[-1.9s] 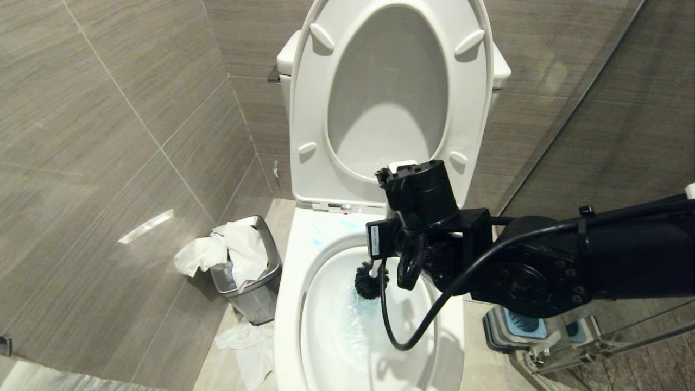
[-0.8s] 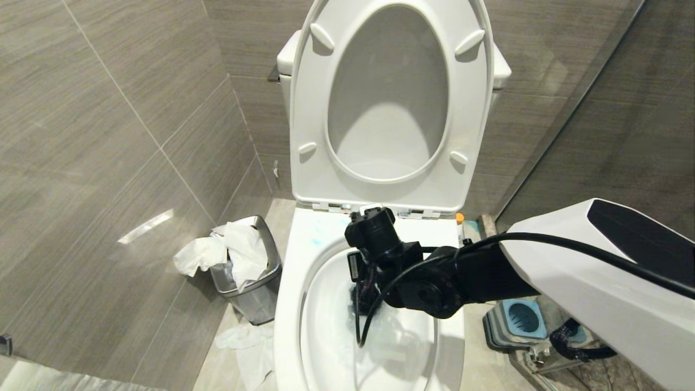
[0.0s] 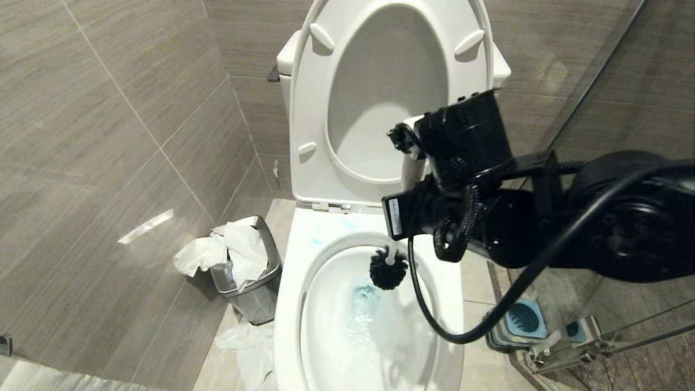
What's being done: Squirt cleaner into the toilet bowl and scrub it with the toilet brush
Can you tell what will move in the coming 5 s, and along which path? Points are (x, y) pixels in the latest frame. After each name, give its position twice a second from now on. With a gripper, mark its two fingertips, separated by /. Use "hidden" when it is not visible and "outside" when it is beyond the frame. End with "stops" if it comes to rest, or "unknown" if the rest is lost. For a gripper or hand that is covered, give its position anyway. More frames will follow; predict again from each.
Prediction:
white toilet brush with black bristles: (399, 220) (411, 158) (416, 151) (409, 158) (403, 176) (400, 188) (396, 184) (397, 185) (409, 183) (465, 174) (535, 165)
robot's right gripper: (399, 200)/(407, 199) (409, 139)/(418, 138) (414, 138)/(423, 137) (403, 145)/(413, 143) (402, 162)/(411, 160) (399, 173)/(408, 171) (396, 170)/(404, 168) (395, 169)/(403, 168) (401, 166)/(410, 165) (462, 161)/(471, 159) (540, 150)/(550, 150)

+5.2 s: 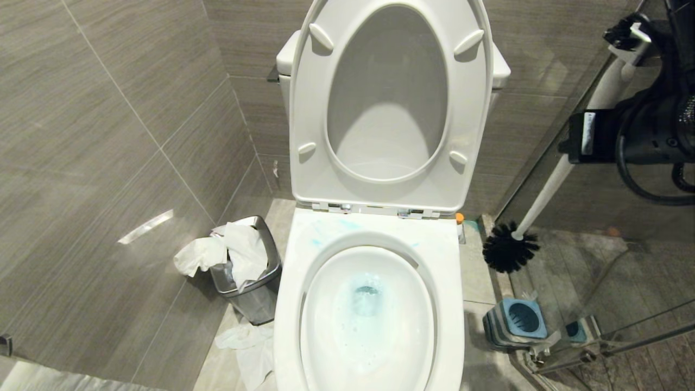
white toilet brush with black bristles: (561, 162) (588, 185) (598, 232) (592, 254) (574, 266) (561, 276) (555, 285) (553, 289) (553, 293) stops
robot's right gripper: (565, 147)/(575, 148) (597, 168)/(606, 169) (612, 215)/(620, 216) (605, 238)/(613, 240) (591, 248)/(598, 249) (577, 257)/(584, 259) (570, 266)/(577, 267) (570, 270)/(576, 271) (563, 276)/(581, 280) (557, 281)/(597, 289) (575, 296)/(629, 304)

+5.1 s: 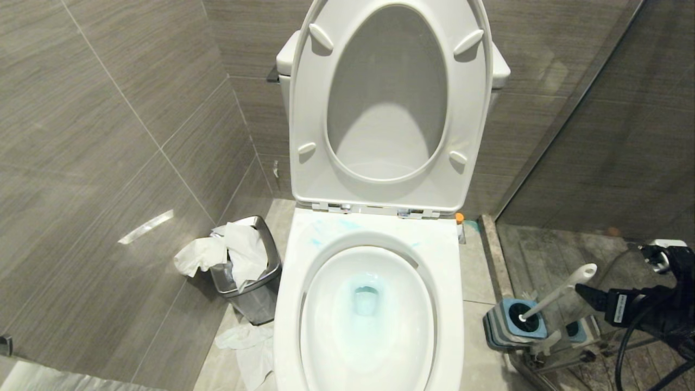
robot's right gripper: (579, 288)/(636, 294) (613, 248)/(680, 244) (673, 245)/outside outside outside outside outside outside outside outside outside

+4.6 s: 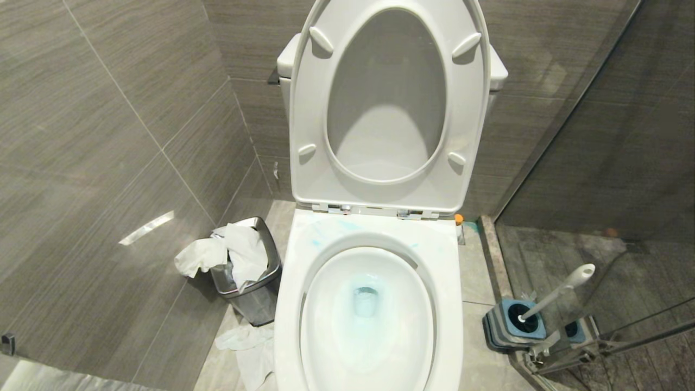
white toilet brush with black bristles: (554, 298) (554, 298) (554, 298) (554, 298) (554, 298) (554, 298) (554, 298) (554, 298) (554, 298) (560, 294) (566, 289)
chrome flush lever: (274, 75) (274, 75) (274, 75) (274, 75) (274, 75) (274, 75) (274, 75) (274, 75) (274, 75) (266, 58) (259, 41)
white tissue: hidden hidden hidden hidden hidden hidden (15, 123) (109, 26) (189, 7) (192, 10) (196, 14)
robot's left gripper: outside outside outside outside outside outside (34, 121)/(36, 121) (125, 22)/(127, 22) (192, 7)/(193, 7) (223, 33)/(224, 33) (224, 25)/(225, 25)

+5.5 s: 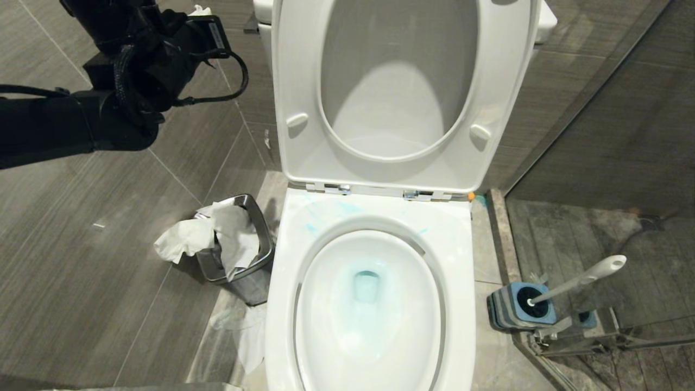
white tissue: (199, 17) hidden hidden hidden (241, 14) (243, 22) (246, 34) (250, 48) (251, 49) (249, 43) hidden
robot's left gripper: (208, 11)/(210, 11) outside outside outside (248, 4)/(249, 4) (250, 18)/(251, 18) (255, 38)/(256, 38) (265, 58)/(266, 58) (269, 62)/(271, 62) (267, 49)/(268, 49) (246, 2)/(248, 2)

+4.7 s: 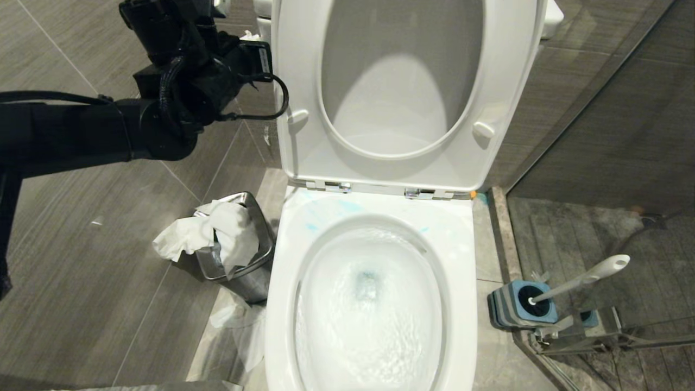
robot's left gripper: (263, 36)/(264, 37) outside outside outside outside outside outside outside outside outside outside

